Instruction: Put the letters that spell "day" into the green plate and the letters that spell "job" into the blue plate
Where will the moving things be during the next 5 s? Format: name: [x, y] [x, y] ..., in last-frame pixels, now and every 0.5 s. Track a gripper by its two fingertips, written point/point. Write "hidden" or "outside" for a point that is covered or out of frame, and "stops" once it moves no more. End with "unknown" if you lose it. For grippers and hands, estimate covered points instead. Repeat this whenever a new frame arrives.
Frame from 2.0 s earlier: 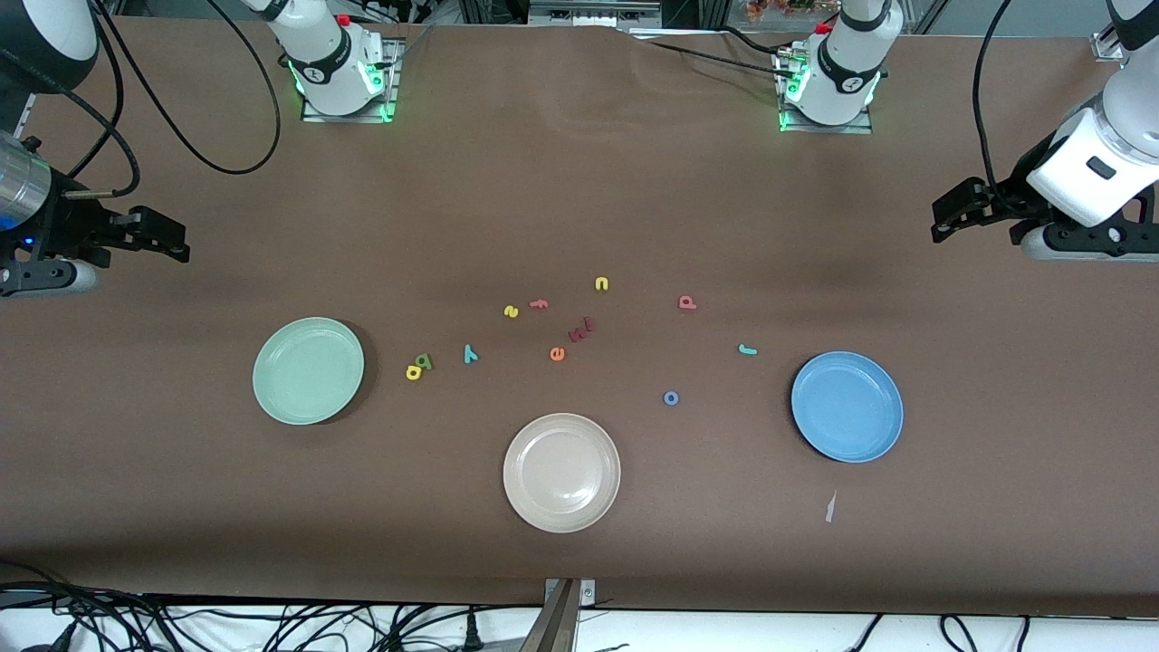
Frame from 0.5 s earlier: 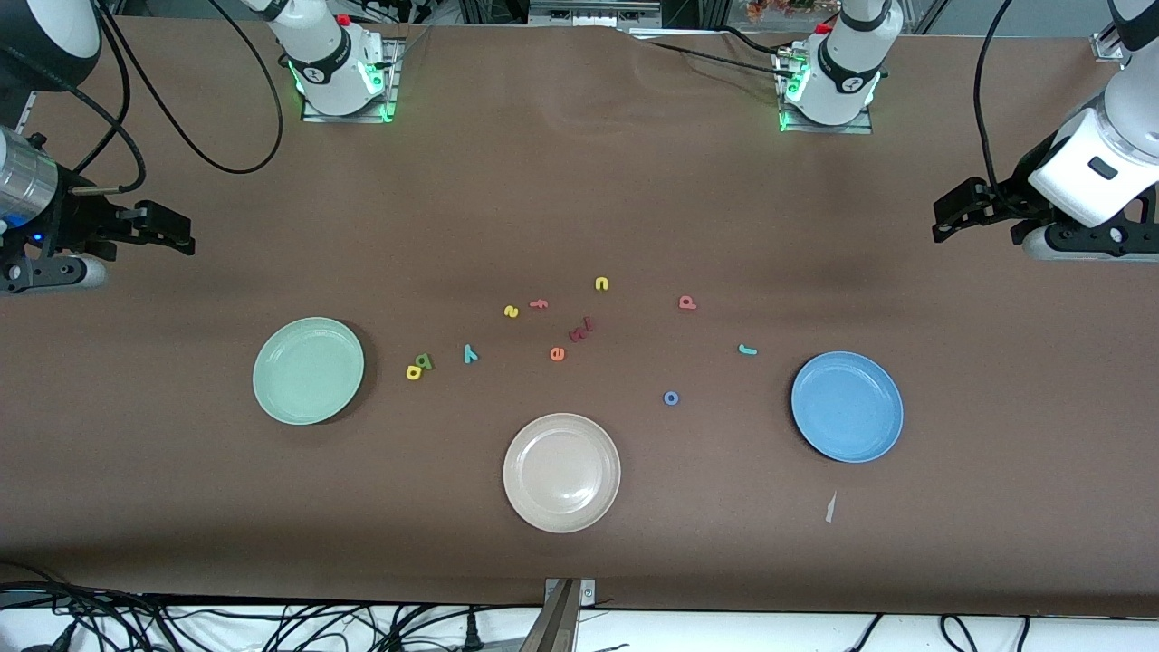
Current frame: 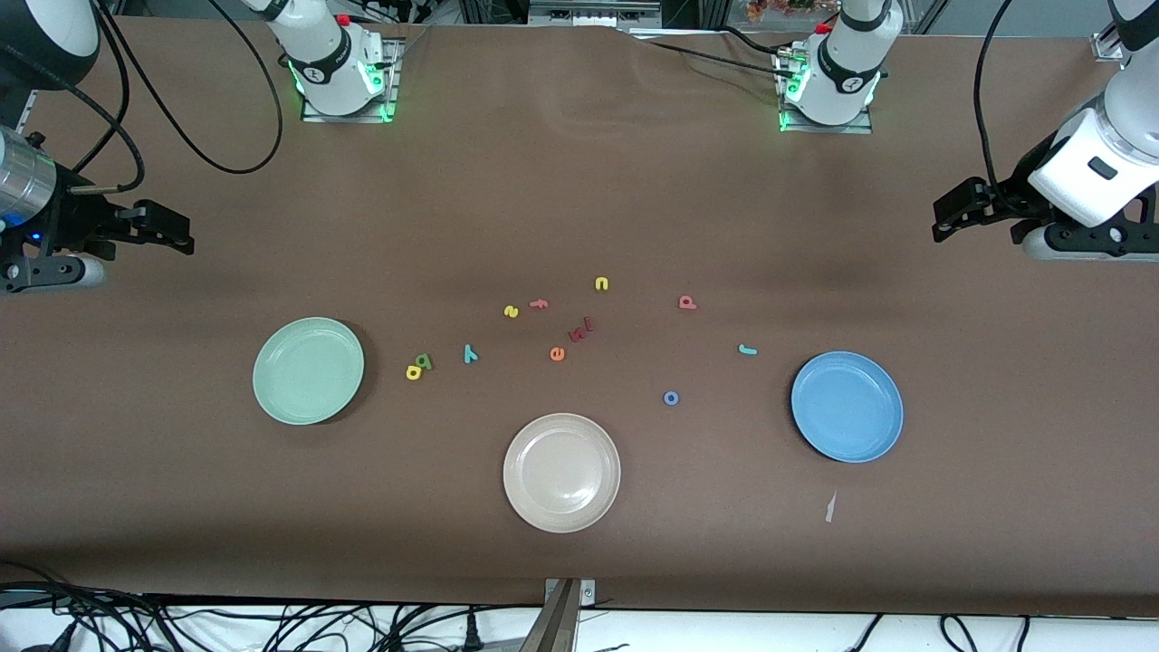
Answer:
robot's left gripper: [936, 235]/[1007, 236] [935, 233]/[1007, 235] [935, 233]/[1007, 234] [935, 233]/[1007, 234] [935, 233]/[1007, 234] [935, 233]/[1007, 234] [935, 233]/[1007, 234] [935, 233]/[1007, 234] [935, 233]/[1007, 234] [930, 232]/[1001, 234] [876, 237]/[944, 244]
robot's right gripper: [118, 254]/[189, 248] [119, 254]/[189, 248] [119, 254]/[189, 248] [119, 253]/[189, 248] [119, 253]/[189, 248] [119, 253]/[190, 248] [134, 254]/[205, 246] [145, 253]/[214, 244] stops

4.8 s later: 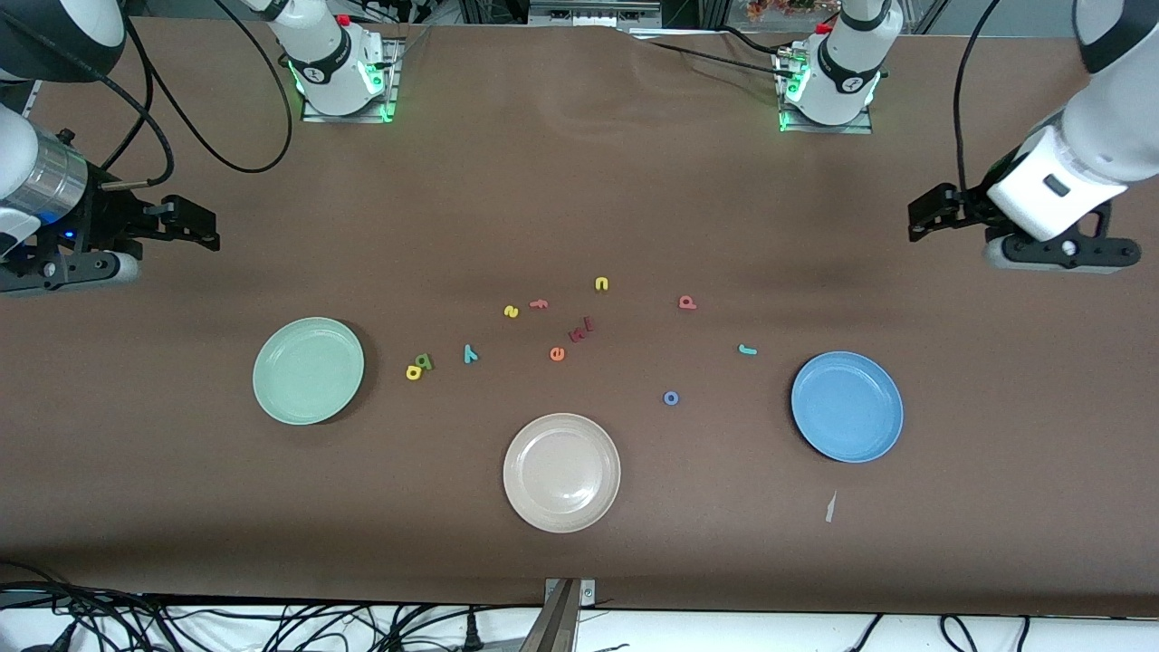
robot's left gripper: [910, 234]/[980, 238] [822, 242]/[887, 253] [715, 275]/[773, 279] [672, 289]/[723, 292] [666, 289]/[712, 295] [669, 291]/[701, 297] [670, 296]/[702, 303] [679, 300]/[696, 304] [683, 298]/[700, 302] [756, 312]/[774, 320] [827, 364]/[844, 376]
robot's right gripper: [145, 253]/[214, 244] [145, 253]/[214, 244] [144, 253]/[214, 244] [144, 253]/[214, 244] [144, 253]/[213, 244] [142, 253]/[212, 244] [142, 253]/[212, 244] [152, 257]/[221, 248] [198, 289]/[263, 277] [299, 367]/[354, 356] [366, 379]/[416, 372]

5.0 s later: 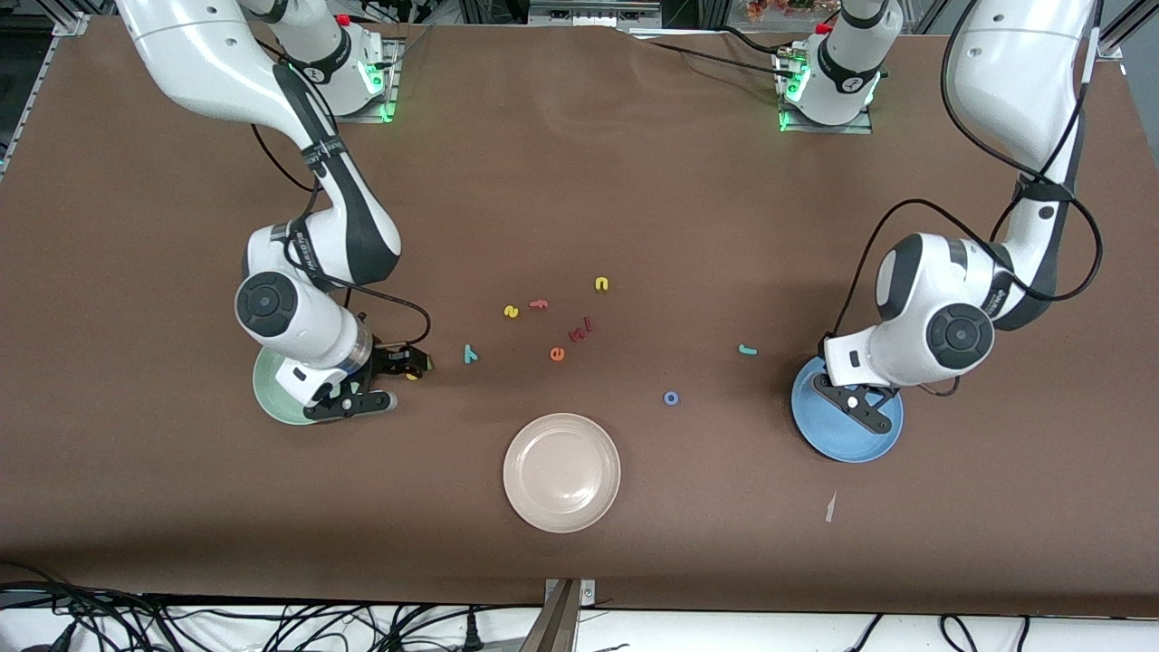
robot's left gripper: [827, 364]/[844, 376] [823, 377]/[838, 391] [810, 363]/[848, 396] [754, 350]/[801, 365] [733, 349]/[781, 354] [724, 347]/[767, 351] [727, 348]/[758, 351] [734, 349]/[752, 351] [741, 345]/[759, 347] [782, 355]/[803, 359] [850, 378]/[870, 387]
robot's right gripper: [366, 379]/[416, 372] [378, 371]/[424, 368] [386, 373]/[431, 370] [388, 375]/[432, 372] [384, 378]/[427, 375] [385, 381]/[426, 377] [401, 379]/[432, 376] [406, 380]/[427, 378] [407, 380]/[424, 378] [400, 380]/[417, 377] [354, 375]/[372, 371]

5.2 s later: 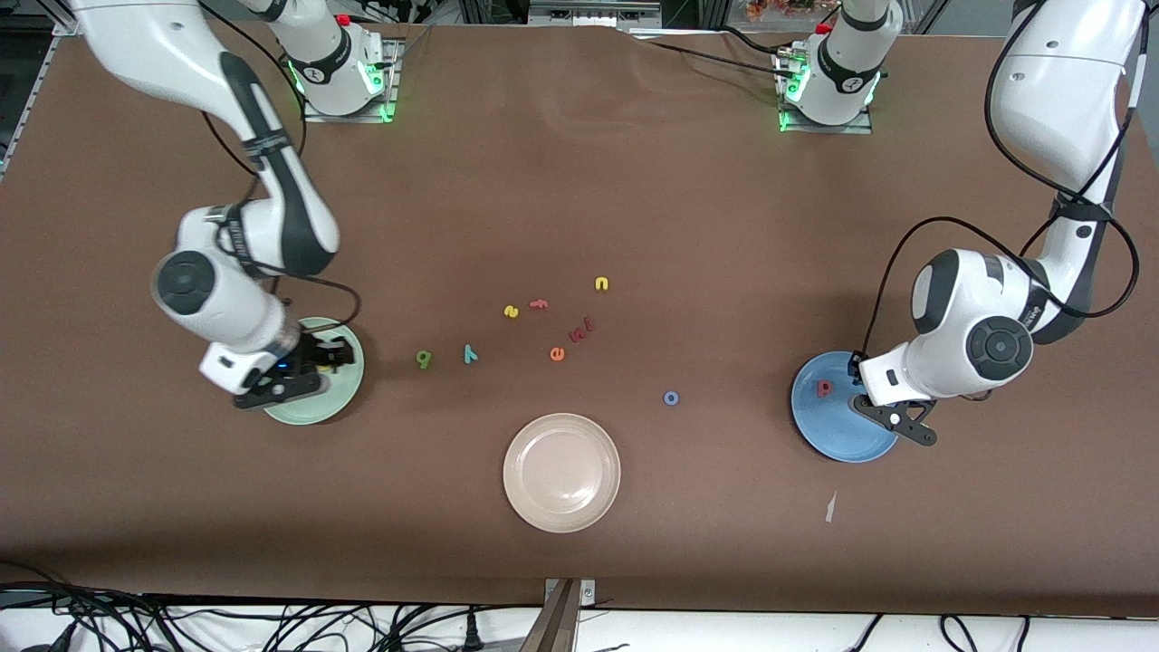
green letter a: [424, 360] [424, 360] hidden hidden hidden hidden hidden [319, 375] stops
robot's left gripper: [857, 380]/[876, 390] [836, 376]/[881, 402] [770, 380]/[819, 399] [674, 389]/[724, 397] [648, 397]/[693, 406] [657, 394]/[693, 403] [664, 396]/[687, 402] [672, 397]/[686, 400] [746, 399]/[761, 403] [825, 408]/[838, 417] [829, 399]/[854, 422]
robot's right gripper: [315, 374]/[333, 369] [302, 365]/[345, 357] [402, 357]/[446, 355] [405, 359]/[447, 358] [411, 356]/[441, 355] [417, 356]/[436, 355] [384, 360]/[399, 358] [305, 364]/[330, 359] [385, 347]/[429, 343] [442, 352]/[483, 349] [456, 353]/[488, 350]

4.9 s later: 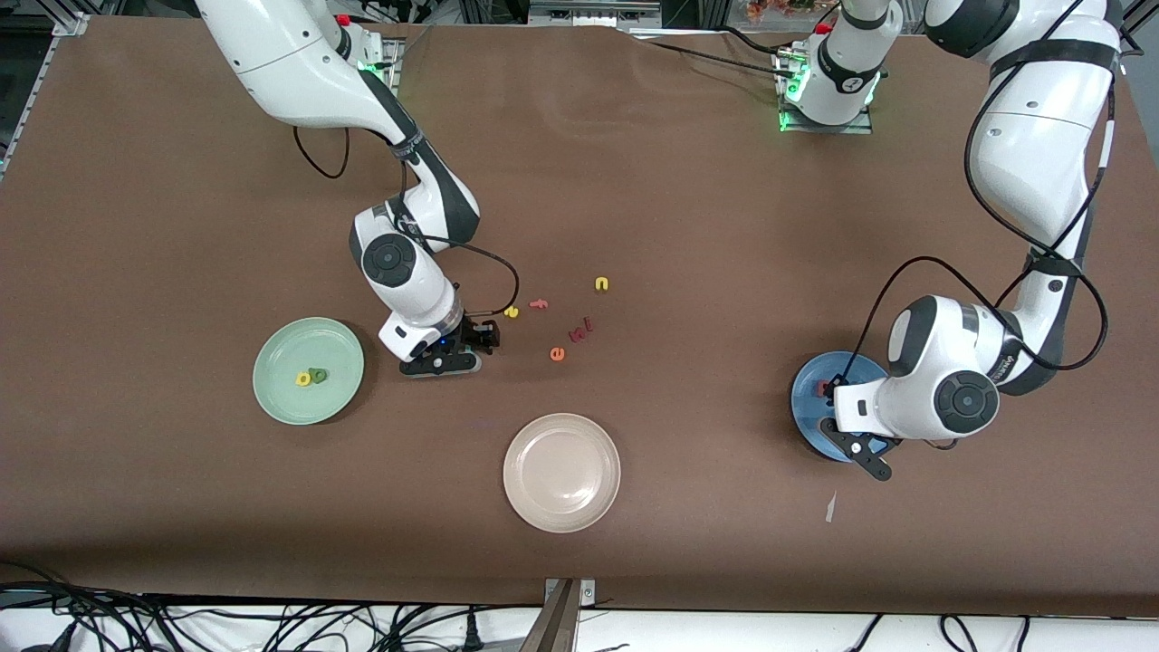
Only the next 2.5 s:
robot's left gripper: [832, 401]/[853, 420] [838, 387]/[882, 421] [896, 335]/[958, 366] [961, 284]/[1037, 298] [954, 252]/[1026, 256] [955, 244]/[1026, 247]
robot's right gripper: [453, 353]/[489, 350] [463, 355]/[477, 354] [444, 363]/[453, 362] [323, 362]/[332, 360] [263, 324]/[306, 315] [193, 265]/[258, 261]

